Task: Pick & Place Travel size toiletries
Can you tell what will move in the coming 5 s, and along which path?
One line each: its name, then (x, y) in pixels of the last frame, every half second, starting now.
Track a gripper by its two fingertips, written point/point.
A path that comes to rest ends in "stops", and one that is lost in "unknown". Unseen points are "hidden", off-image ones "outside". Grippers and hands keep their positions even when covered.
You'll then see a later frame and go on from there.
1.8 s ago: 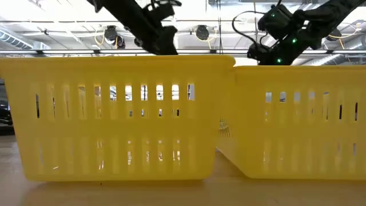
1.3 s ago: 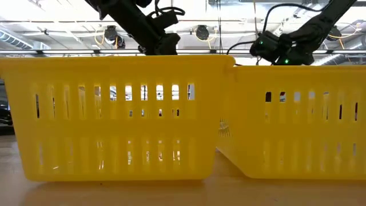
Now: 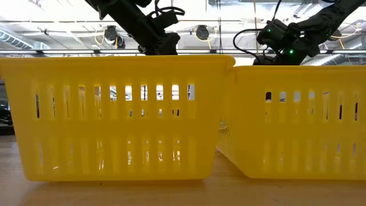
robot's left gripper: (176, 66)/(184, 68) (175, 66)/(183, 68) (175, 67)/(182, 69) (175, 67)/(183, 69) (164, 77)/(172, 80) (121, 109)/(128, 113) (105, 123)/(112, 126) (97, 128)/(106, 130) (98, 133)/(107, 136) (100, 134)/(101, 134) (142, 77)/(142, 76)
robot's right gripper: (262, 102)/(269, 93) (264, 98)/(273, 92) (271, 110)/(271, 110) (274, 116)/(274, 116) (254, 90)/(254, 90) (243, 46)/(242, 48) (254, 26)/(249, 34) (254, 31)/(249, 39) (254, 32)/(249, 39) (254, 34)/(249, 41) (253, 35)/(249, 42)

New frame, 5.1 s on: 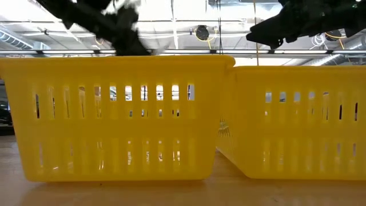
thin gray toiletry packet: (156, 54) (195, 26) (220, 33) (221, 32) hidden hidden hidden hidden hidden hidden hidden
robot's left gripper: (157, 54)/(158, 53) (195, 32)/(195, 31) (221, 35)/(221, 34) (220, 37)/(221, 34) (199, 52)/(203, 48) (174, 73)/(180, 72) (171, 77)/(177, 76) (171, 77)/(177, 76) (140, 101)/(146, 102) (128, 125)/(136, 126) (126, 133)/(134, 135)
robot's right gripper: (249, 35)/(245, 41) (218, 25)/(217, 33) (215, 25)/(214, 34) (214, 32)/(214, 34) (226, 67)/(227, 67) (276, 92)/(278, 92) (292, 107)/(297, 106) (286, 107)/(297, 104) (271, 87)/(280, 90) (268, 84)/(276, 87) (268, 84)/(276, 87)

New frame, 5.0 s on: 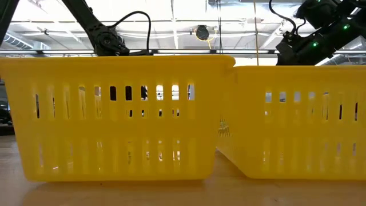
small white toiletry tube: hidden hidden hidden (201, 32) (216, 34) (215, 37) (215, 38) hidden hidden hidden hidden
robot's left gripper: (126, 133)/(134, 135) (126, 133)/(126, 133) (161, 81)/(161, 81) (203, 36)/(203, 35) (214, 40)/(214, 40) (213, 44)/(214, 43) (213, 45)/(213, 44) (200, 60)/(205, 53) (164, 81)/(173, 81) (160, 92)/(167, 93) (160, 94)/(168, 94)
robot's right gripper: (268, 84)/(276, 87) (268, 84)/(276, 87) (256, 71)/(261, 78) (245, 40)/(243, 50) (230, 27)/(226, 38) (210, 33)/(209, 43) (210, 36)/(210, 37) (214, 57)/(214, 58) (259, 86)/(260, 85) (290, 102)/(292, 101) (290, 104)/(297, 102)

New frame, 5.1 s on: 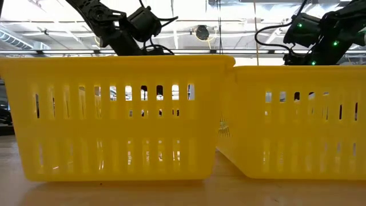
robot's left gripper: (160, 94)/(168, 94) (159, 95)/(160, 101) (156, 101)/(163, 100) (158, 125)/(166, 126) (138, 127)/(144, 129) (150, 124)/(149, 128) (156, 127)/(153, 130) (150, 138)/(147, 140) (149, 140)/(149, 140) (182, 76)/(182, 76) (220, 36)/(220, 35)
robot's right gripper: (289, 104)/(298, 102) (282, 103)/(291, 101) (280, 101)/(289, 100) (273, 97)/(281, 97) (273, 98)/(281, 97) (272, 98)/(279, 98) (272, 98)/(279, 98) (272, 98)/(279, 98) (272, 98)/(279, 98) (255, 85)/(260, 88) (236, 57)/(237, 61)

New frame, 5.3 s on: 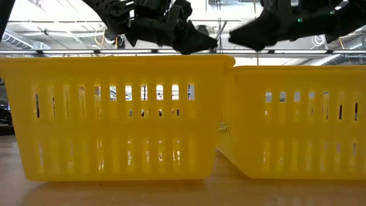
slim wrapped toiletry: (218, 37) (221, 30) (221, 27) (221, 26) hidden hidden hidden hidden hidden hidden hidden
robot's left gripper: (217, 43)/(217, 42) (220, 35)/(220, 34) (221, 33)/(221, 32) (223, 31)/(222, 28) (220, 43)/(224, 37) (188, 53)/(198, 56) (174, 74)/(183, 75) (171, 76)/(180, 77) (139, 111)/(144, 114) (127, 134)/(129, 138) (129, 137)/(129, 140)
robot's right gripper: (228, 38)/(227, 43) (219, 28)/(218, 36) (217, 31)/(217, 34) (218, 29)/(218, 30) (217, 44)/(217, 45) (252, 84)/(253, 84) (297, 108)/(299, 107) (293, 110)/(301, 109) (266, 90)/(271, 94) stops

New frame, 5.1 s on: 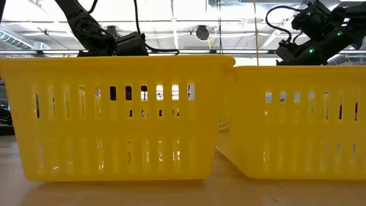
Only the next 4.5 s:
packaged travel toothbrush kit: hidden hidden hidden hidden (171, 84) (182, 24) (191, 15) (204, 25) (209, 23) (214, 21)
robot's left gripper: (129, 137)/(129, 140) (130, 131)/(130, 131) (144, 96)/(144, 96) (151, 90)/(151, 90) (163, 77)/(163, 77) (185, 11)/(185, 11) (194, 2)/(194, 2) (206, 16)/(206, 16) (214, 11)/(214, 11) (214, 10)/(214, 9)
robot's right gripper: (266, 90)/(272, 94) (266, 90)/(272, 94) (266, 90)/(271, 94) (266, 90)/(271, 94) (261, 85)/(266, 89) (249, 47)/(247, 54) (231, 35)/(227, 43) (216, 27)/(210, 40) (208, 26)/(205, 35) (208, 26)/(207, 27)

